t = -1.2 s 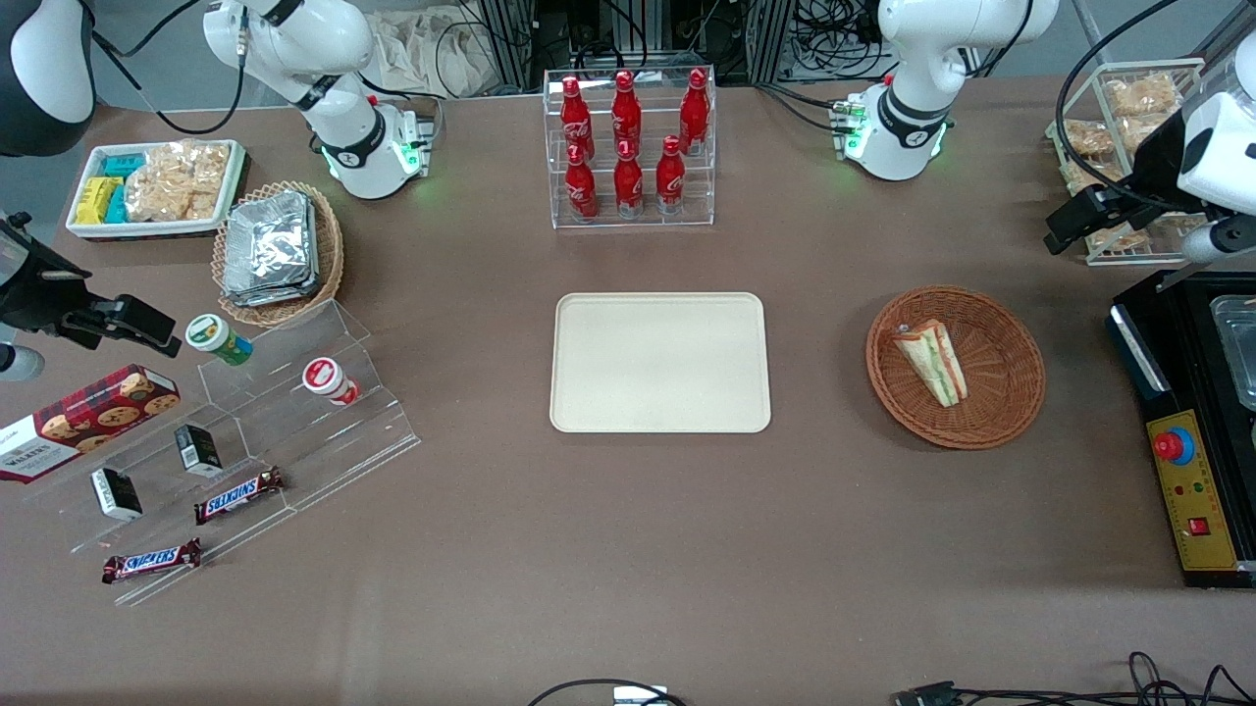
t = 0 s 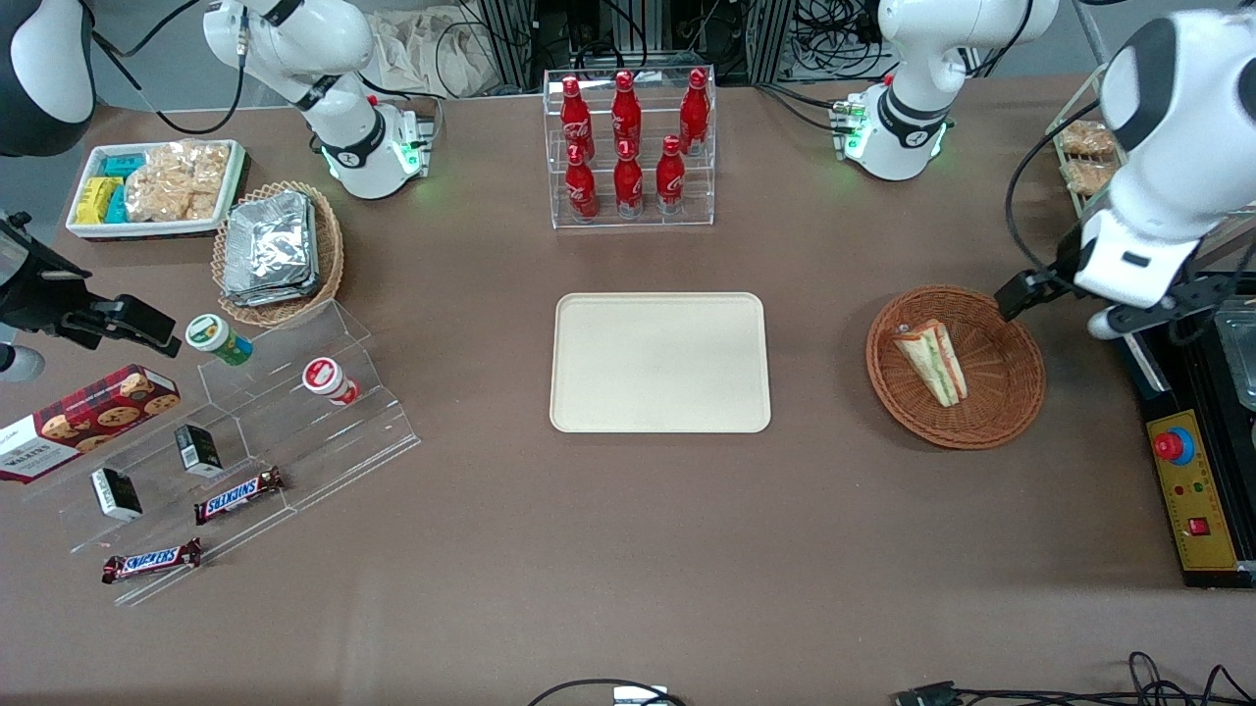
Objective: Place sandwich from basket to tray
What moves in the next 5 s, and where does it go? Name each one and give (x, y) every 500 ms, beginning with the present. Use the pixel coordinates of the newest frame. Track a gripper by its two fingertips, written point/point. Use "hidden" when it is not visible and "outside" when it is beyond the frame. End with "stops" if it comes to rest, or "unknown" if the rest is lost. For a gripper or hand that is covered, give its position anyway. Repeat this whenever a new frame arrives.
wrapped triangular sandwich: (932, 361) (932, 361) (932, 361) (940, 359) (947, 358) (989, 335) (1053, 286) (941, 282) (853, 313) (766, 345) (734, 364)
gripper: (1007, 314)/(1073, 292) (952, 353)/(1005, 332) (916, 362)/(964, 344) (910, 363)/(953, 347) (923, 363)/(939, 356) (983, 325)/(994, 321) (1068, 266)/(1083, 264) (896, 241)/(911, 241) (753, 236)/(767, 236) (727, 317)/(738, 318) (727, 351)/(737, 352)

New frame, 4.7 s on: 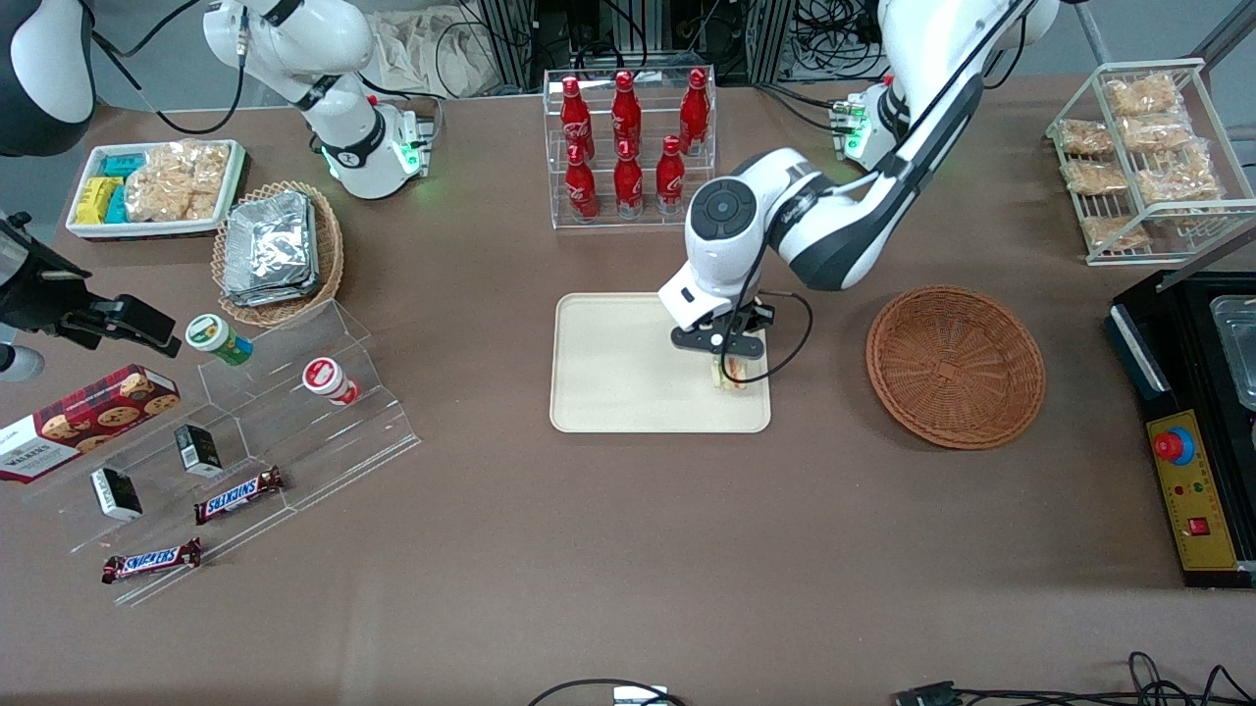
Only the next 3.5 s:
gripper: (724, 333)/(734, 334) (733, 357)/(742, 358) (731, 359)/(743, 360) (727, 350)/(776, 349) (755, 280)/(823, 272) (963, 270)/(1046, 264) (1067, 268)/(1150, 261) (1092, 271)/(1173, 255)

